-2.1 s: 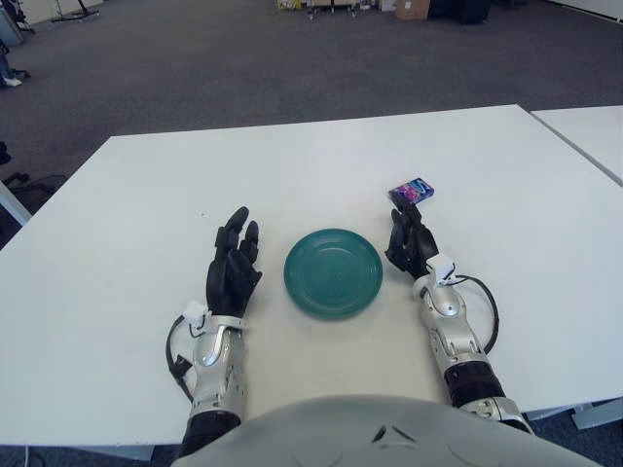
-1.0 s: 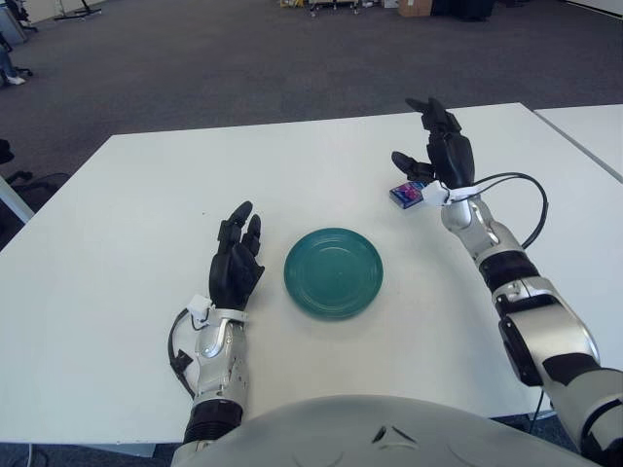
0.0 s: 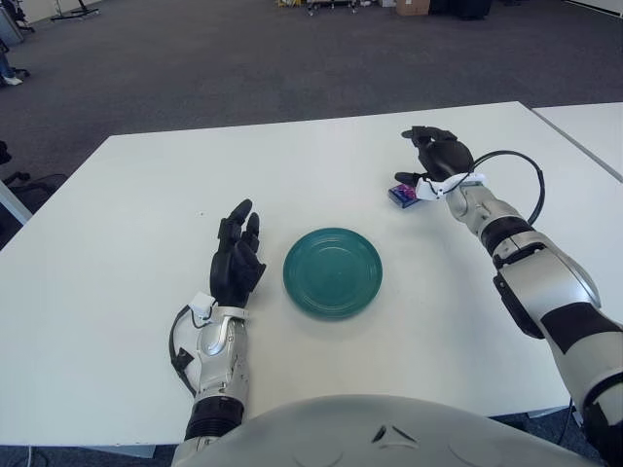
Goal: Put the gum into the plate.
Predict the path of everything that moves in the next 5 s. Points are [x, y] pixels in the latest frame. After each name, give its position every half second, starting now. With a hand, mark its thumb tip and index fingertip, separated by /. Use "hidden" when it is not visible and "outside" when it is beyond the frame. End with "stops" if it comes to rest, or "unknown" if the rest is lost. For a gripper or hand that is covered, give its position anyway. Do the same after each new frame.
blue and purple gum pack: [412, 193] [412, 193] [412, 193] [417, 191] [421, 193] [423, 198] [425, 203] [419, 207] [412, 207] stops
right robot hand: [395, 176]/[402, 134] [399, 210]/[401, 173] [399, 224]/[399, 183] [407, 223]/[405, 183] [411, 221]/[411, 184] [412, 220]/[413, 187] [412, 219]/[416, 189] [406, 217]/[416, 191] [399, 214]/[414, 192] [401, 212]/[413, 192] [399, 206]/[410, 187]

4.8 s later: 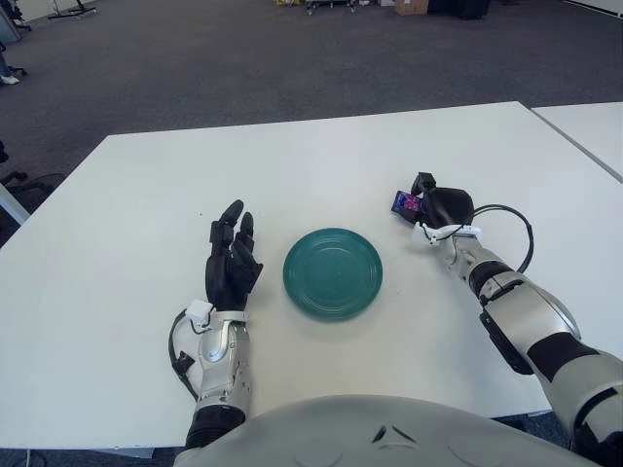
right robot hand: [402, 212]/[413, 193] [394, 196]/[406, 180] [387, 181]/[400, 167] [383, 167]/[397, 155] [394, 171]/[400, 152] [401, 182]/[392, 149] [408, 191]/[384, 150] [417, 199]/[382, 155] [430, 205]/[387, 163] [434, 211]/[384, 172] [422, 228]/[372, 193]

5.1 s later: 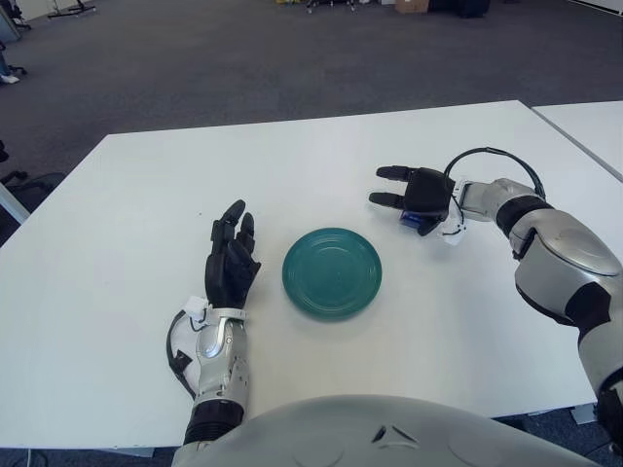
left robot hand: [234, 242]/[241, 201] [237, 248]/[243, 205] [237, 253]/[242, 210] [237, 258]/[241, 214] [237, 258]/[241, 214] [237, 257]/[241, 214] [237, 255]/[241, 212] [236, 252]/[241, 210] [236, 249]/[238, 209] [238, 246]/[234, 208] [238, 246]/[233, 209]
right robot hand: [420, 233]/[369, 197] [417, 237]/[373, 201] [414, 237]/[376, 199] [414, 237]/[378, 198] [418, 240]/[379, 201] [416, 238]/[377, 197] [407, 234]/[377, 192] [399, 230]/[377, 187] [396, 228]/[379, 184] [398, 226]/[382, 182] [404, 226]/[389, 181]

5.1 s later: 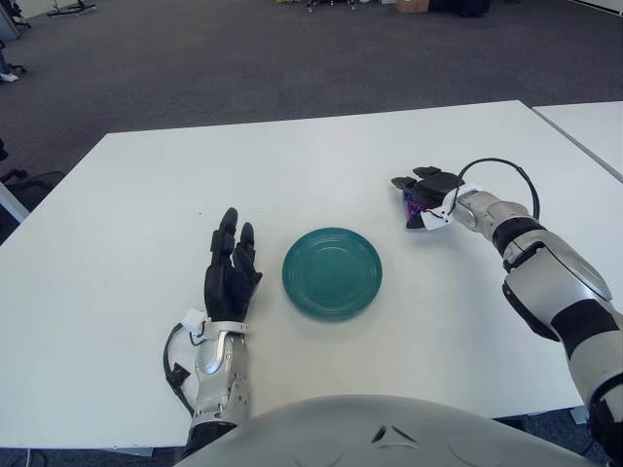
left robot hand: [237, 246]/[233, 209] [238, 247]/[235, 209] [239, 247]/[235, 209] [239, 248]/[235, 210] [239, 249]/[235, 210] [238, 251]/[234, 212] [236, 254]/[233, 215] [233, 256]/[231, 217] [231, 257]/[230, 217] stops
right robot hand: [406, 226]/[391, 181] [413, 226]/[399, 181] [416, 227]/[403, 182] [416, 227]/[404, 182] [417, 228]/[405, 182] [418, 227]/[409, 182] [418, 225]/[414, 183] [419, 223]/[419, 183] [420, 222]/[419, 182] [421, 220]/[419, 181] [415, 210]/[413, 174]

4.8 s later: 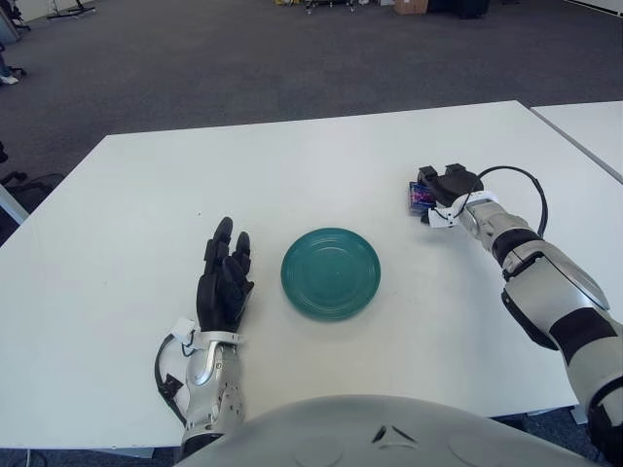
blue and purple gum pack: [422, 199] [417, 196] [412, 193] stops
right robot hand: [422, 219]/[420, 181] [405, 196]/[404, 164] [388, 174]/[389, 147] [380, 162]/[383, 139] [387, 167]/[393, 145] [394, 171]/[402, 151] [400, 177]/[408, 155] [398, 185]/[403, 157] [393, 195]/[397, 164] [395, 206]/[398, 173] [397, 215]/[398, 176]

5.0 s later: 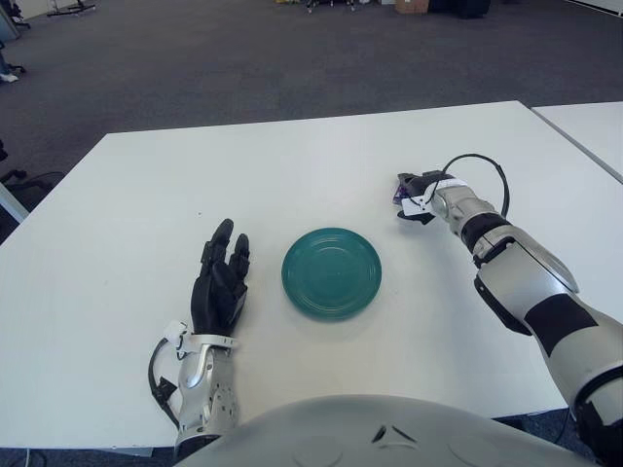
blue and purple gum pack: [409, 191] [410, 191] [412, 192] [416, 197] [419, 202] stops
right robot hand: [397, 215]/[398, 176] [398, 216]/[399, 176] [401, 217]/[402, 177] [408, 222]/[404, 182] [412, 231]/[403, 189] [413, 240]/[401, 196] [415, 246]/[401, 200] [416, 247]/[402, 200] [416, 242]/[403, 194] [416, 221]/[400, 163] [421, 208]/[396, 155]

